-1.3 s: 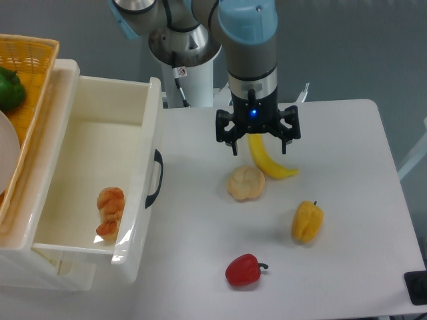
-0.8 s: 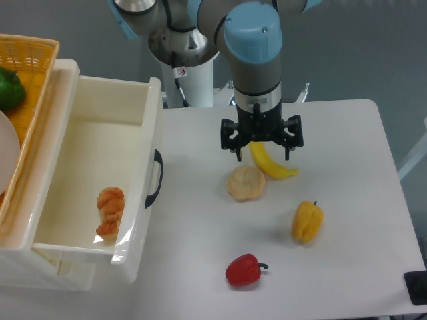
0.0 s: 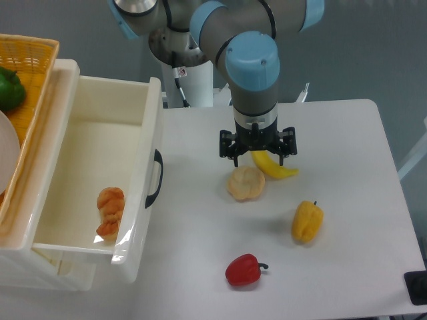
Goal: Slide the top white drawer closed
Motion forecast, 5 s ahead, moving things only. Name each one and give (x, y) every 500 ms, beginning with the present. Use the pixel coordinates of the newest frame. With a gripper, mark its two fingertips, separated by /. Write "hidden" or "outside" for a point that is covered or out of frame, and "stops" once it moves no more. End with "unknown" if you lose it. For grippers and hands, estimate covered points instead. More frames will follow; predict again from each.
top white drawer with black handle: (97, 175) (97, 175) (97, 175) (97, 175) (97, 175) (97, 175) (96, 175) (90, 174) (81, 172) (71, 171) (59, 170)
braided orange-brown bread: (111, 213) (111, 213) (111, 213) (111, 213) (111, 213) (111, 213) (109, 213) (103, 212) (95, 211) (85, 210) (73, 209)
gripper: (279, 162)/(238, 163) (276, 169)/(236, 172) (270, 175)/(231, 177) (247, 188)/(209, 188) (234, 195)/(197, 195) (219, 201)/(182, 199) (209, 203)/(171, 200) (203, 204)/(165, 199) (197, 203)/(159, 198) (187, 202)/(148, 197) (176, 202)/(137, 196)

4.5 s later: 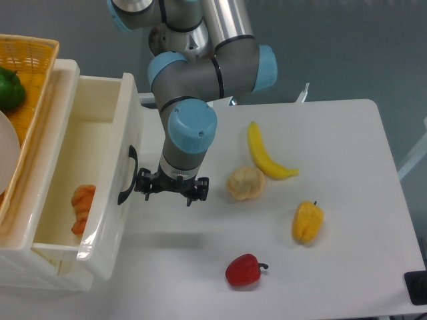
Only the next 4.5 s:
top white drawer with black handle: (71, 171) (59, 170) (47, 169) (40, 168) (36, 168) (32, 167) (28, 166) stops
braided orange-brown bread: (85, 210) (73, 209) (62, 208) (55, 208) (50, 207) hidden hidden hidden hidden hidden
gripper: (187, 202)/(148, 197) (176, 202)/(137, 196) (165, 201)/(126, 195) (159, 203)/(119, 195) (156, 203)/(117, 195) (151, 202)/(112, 193) (147, 201)/(108, 192) (155, 202)/(116, 194) (205, 195)/(165, 188) (262, 178)/(223, 167)

